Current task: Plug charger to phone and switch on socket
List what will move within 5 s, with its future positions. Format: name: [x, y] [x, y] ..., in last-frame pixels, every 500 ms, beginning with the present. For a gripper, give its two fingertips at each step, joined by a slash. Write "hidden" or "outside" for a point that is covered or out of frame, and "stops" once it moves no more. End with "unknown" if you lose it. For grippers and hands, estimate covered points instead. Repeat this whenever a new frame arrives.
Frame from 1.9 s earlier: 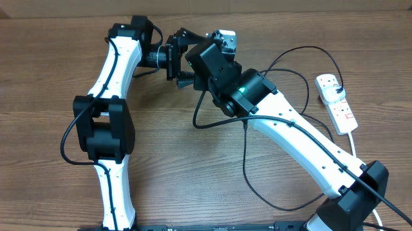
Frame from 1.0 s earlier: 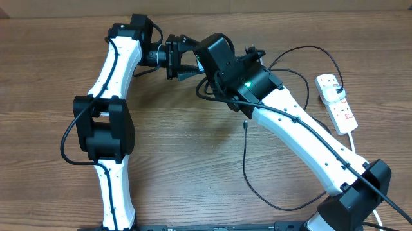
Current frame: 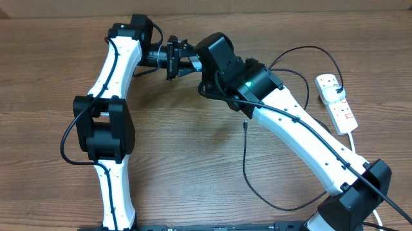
blue Galaxy smartphone: [205, 64] [205, 65] [205, 65] [205, 66] [200, 63] [182, 52] [165, 41] [165, 37] [166, 33] [171, 31] [178, 31]
robot's left gripper: [207, 65]/[208, 56] [207, 63]/[207, 60] [207, 62]/[207, 62] [206, 64]/[206, 64] [203, 67]/[204, 67] [175, 47]/[175, 47] [164, 41]/[164, 41] [164, 33]/[164, 33] [165, 29]/[165, 29] [174, 30]/[174, 30] [179, 30]/[179, 30]
robot's right gripper: [212, 70]/[212, 70] [212, 70]/[212, 71] [210, 67]/[212, 75] [205, 49]/[218, 78] [277, 47]/[300, 75] [290, 77]/[320, 98] [285, 91]/[315, 110] [280, 93]/[314, 103] [278, 97]/[312, 106] [276, 97]/[310, 105] [270, 96]/[303, 105]

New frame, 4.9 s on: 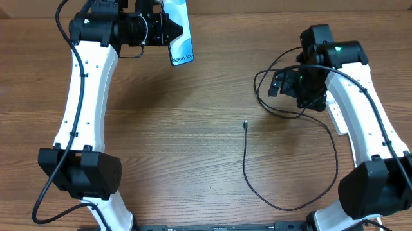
robot's left gripper: [179, 31]/[179, 31] [179, 29]/[179, 29] [179, 34]/[179, 34] [176, 36]/[176, 36] stops
robot's right gripper: [272, 98]/[304, 106] [267, 91]/[298, 100] [266, 89]/[296, 101] [262, 104]/[289, 116] [249, 116]/[278, 122] [247, 131]/[271, 131] [247, 136]/[267, 135] [245, 135]/[260, 134] [246, 134]/[257, 133] stops

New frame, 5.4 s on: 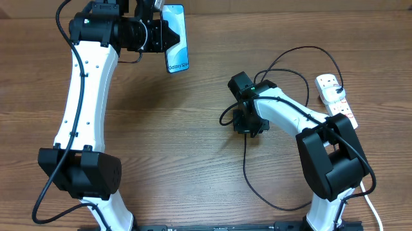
blue Galaxy smartphone: [175, 38] [175, 38] [175, 38] [175, 38] [175, 38] [175, 38] [175, 38] [175, 38] [183, 28] [189, 19] [190, 17]
robot's left gripper: [176, 39]/[176, 39] [176, 39]/[176, 39] [176, 39]/[176, 39] [176, 39]/[176, 39] [176, 39]/[176, 39] [176, 39]/[176, 39] [176, 39]/[176, 39] [176, 39]/[176, 39] [182, 28]/[182, 28] [191, 15]/[191, 15] [191, 15]/[191, 15]
robot's right gripper: [249, 133]/[256, 132] [250, 133]/[256, 132] [250, 132]/[254, 132] [251, 133]/[254, 132] [251, 132]/[254, 132] [252, 132]/[253, 132] [251, 132]/[255, 132] [253, 132]/[253, 132] [254, 129]/[254, 129] [246, 116]/[246, 116] [242, 109]/[253, 108]

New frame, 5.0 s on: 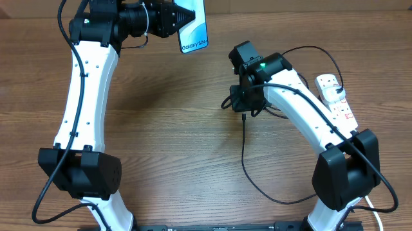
blue Galaxy smartphone: [190, 17] [190, 19] [190, 20] [190, 20] [190, 21] [190, 21] [190, 21] [190, 18] [197, 13] [218, 16] [213, 19]
black charger cable: [293, 121] [293, 121] [293, 121] [293, 121] [294, 121] [294, 121] [294, 121] [293, 120] [289, 116] [285, 117] [285, 117]
robot's left gripper: [191, 15]/[191, 15] [191, 17]/[191, 17] [191, 17]/[191, 17] [191, 18]/[191, 18] [191, 19]/[191, 19] [191, 19]/[191, 19] [191, 19]/[191, 19] [191, 18]/[191, 18] [198, 4]/[198, 4] [220, 15]/[220, 15] [212, 18]/[212, 18]
robot's right gripper: [242, 109]/[253, 108] [248, 119]/[264, 119] [244, 127]/[257, 125] [253, 122]/[257, 122] [253, 123]/[257, 123] [253, 123]/[256, 123] [254, 123]/[254, 123] [255, 123]/[255, 123] [238, 100]/[238, 100] [244, 94]/[244, 94] [243, 92]/[253, 92]

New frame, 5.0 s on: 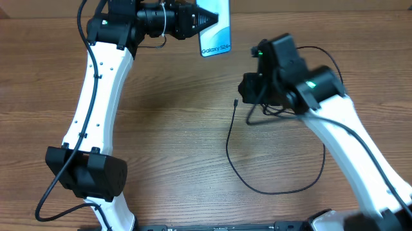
blue Galaxy smartphone: [213, 19] [189, 24] [181, 26] [176, 27] [176, 27] [176, 27] [176, 27] [176, 27] [178, 25] [194, 10] [203, 5]
black charger cable: [285, 117] [285, 117] [285, 117] [285, 117] [285, 117] [285, 117] [285, 117] [285, 117] [285, 117] [280, 111] [276, 109]
robot's left gripper: [212, 18]/[212, 18] [190, 24]/[190, 24] [178, 26]/[178, 26] [178, 26]/[178, 26] [178, 26]/[178, 26] [178, 26]/[178, 26] [178, 26]/[178, 26] [178, 26]/[178, 26] [179, 26]/[179, 26] [197, 1]/[197, 1] outside
robot's right gripper: [243, 92]/[253, 92] [233, 84]/[246, 83] [239, 103]/[249, 104] [236, 108]/[247, 109] [238, 111]/[246, 112] [239, 109]/[243, 109] [240, 110]/[243, 110] [240, 110]/[244, 110] [242, 110]/[242, 110] [225, 85]/[225, 85] [228, 74]/[228, 74]

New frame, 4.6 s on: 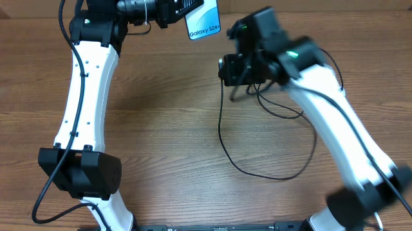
blue Galaxy smartphone: [198, 6] [205, 5] [218, 13] stops
robot's left gripper: outside outside [218, 9]/[218, 9] stops
robot's right gripper: [224, 77]/[224, 77] [228, 72]/[228, 72] [229, 72]/[229, 72] [230, 75]/[230, 75] [229, 72]/[229, 72] [227, 73]/[227, 73] [227, 73]/[227, 73] [226, 72]/[226, 72] stops

